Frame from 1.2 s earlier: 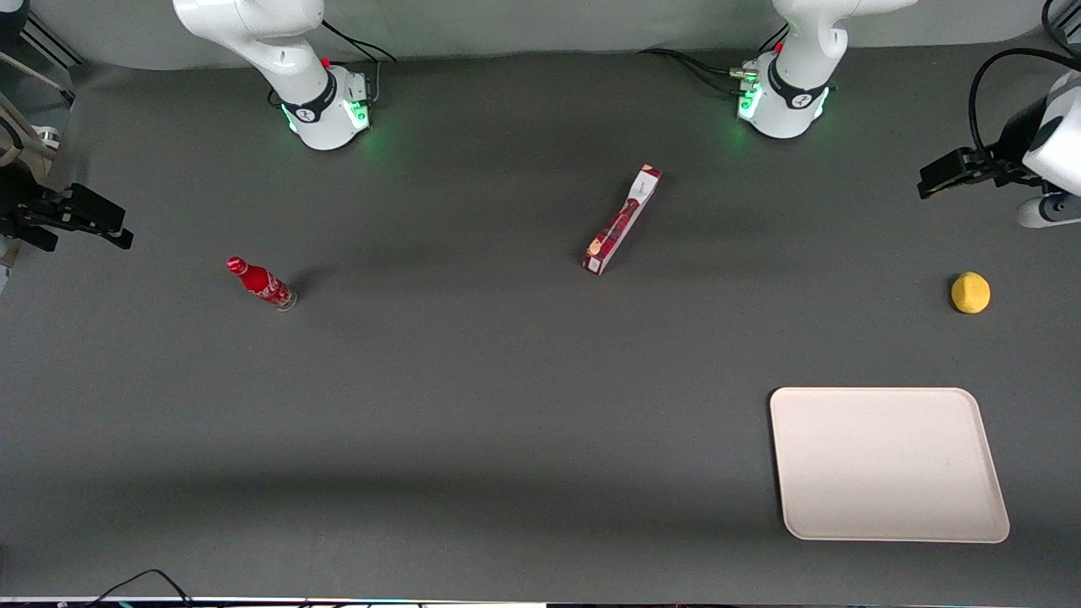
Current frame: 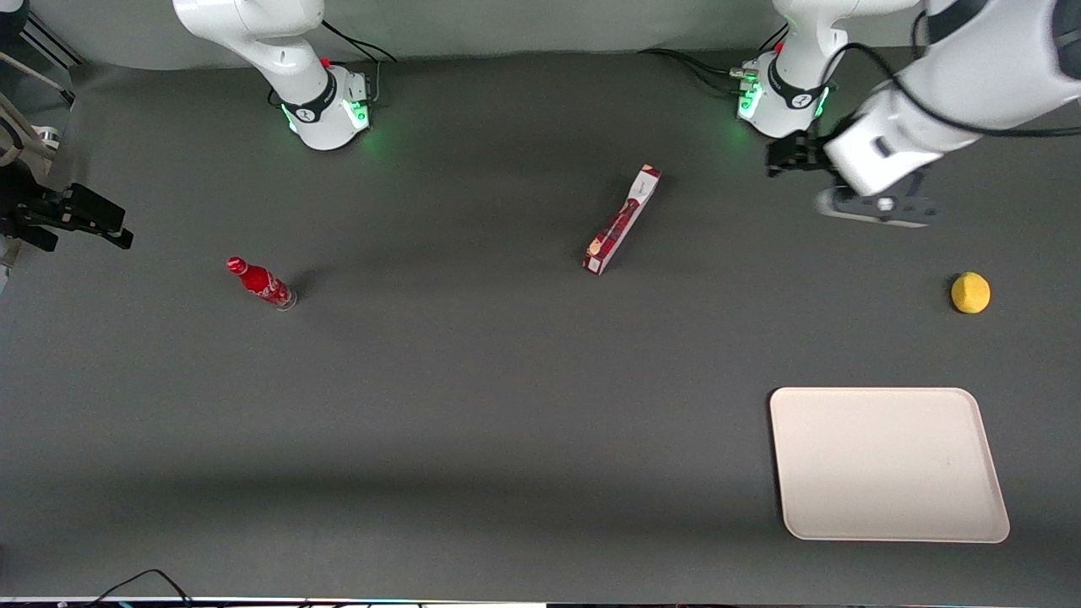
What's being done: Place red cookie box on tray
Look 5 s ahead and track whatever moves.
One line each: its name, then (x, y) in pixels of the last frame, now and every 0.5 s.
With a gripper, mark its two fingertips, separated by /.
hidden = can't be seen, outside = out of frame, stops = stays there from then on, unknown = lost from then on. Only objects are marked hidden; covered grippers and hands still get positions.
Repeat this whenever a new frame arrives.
red cookie box: (622, 220) (622, 220) (622, 220) (633, 225) (644, 230) (712, 235) (857, 241) (1018, 320) (1007, 389) (996, 458) (991, 470)
gripper: (772, 172)/(834, 180) (656, 195)/(704, 208) (618, 206)/(658, 220) (596, 202)/(623, 211) (624, 221)/(626, 222) (684, 227)/(687, 228) (859, 233)/(862, 232) (1029, 312)/(1033, 311) (1012, 430)/(1016, 431) (994, 460)/(997, 461) (977, 455)/(1022, 462)

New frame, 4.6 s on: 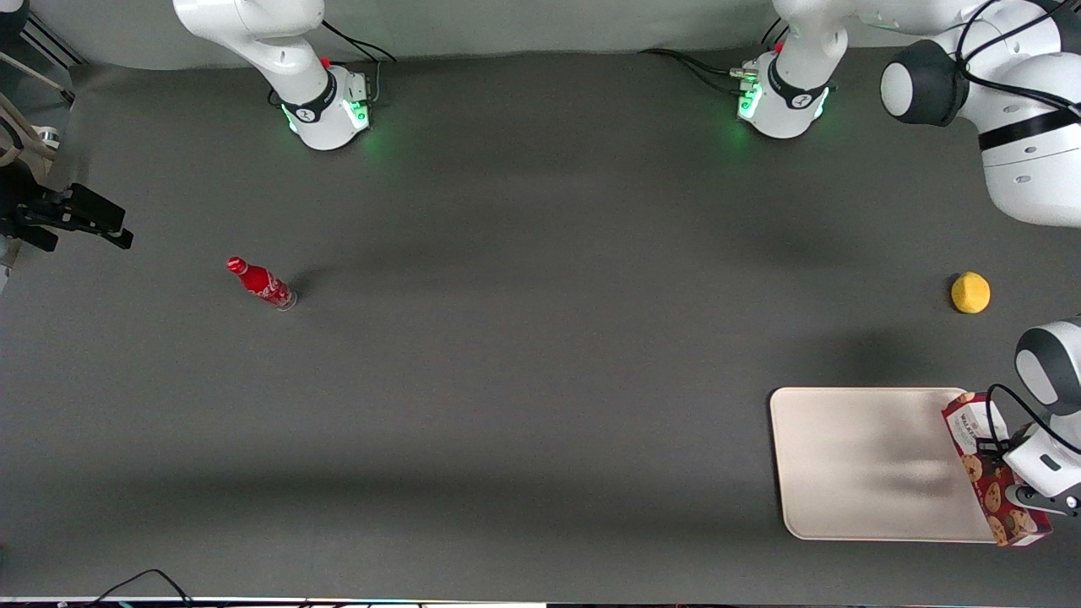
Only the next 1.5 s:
gripper: (994, 462)/(999, 463) (977, 448)/(1028, 455) (1016, 357)/outside (965, 221)/(1035, 225)

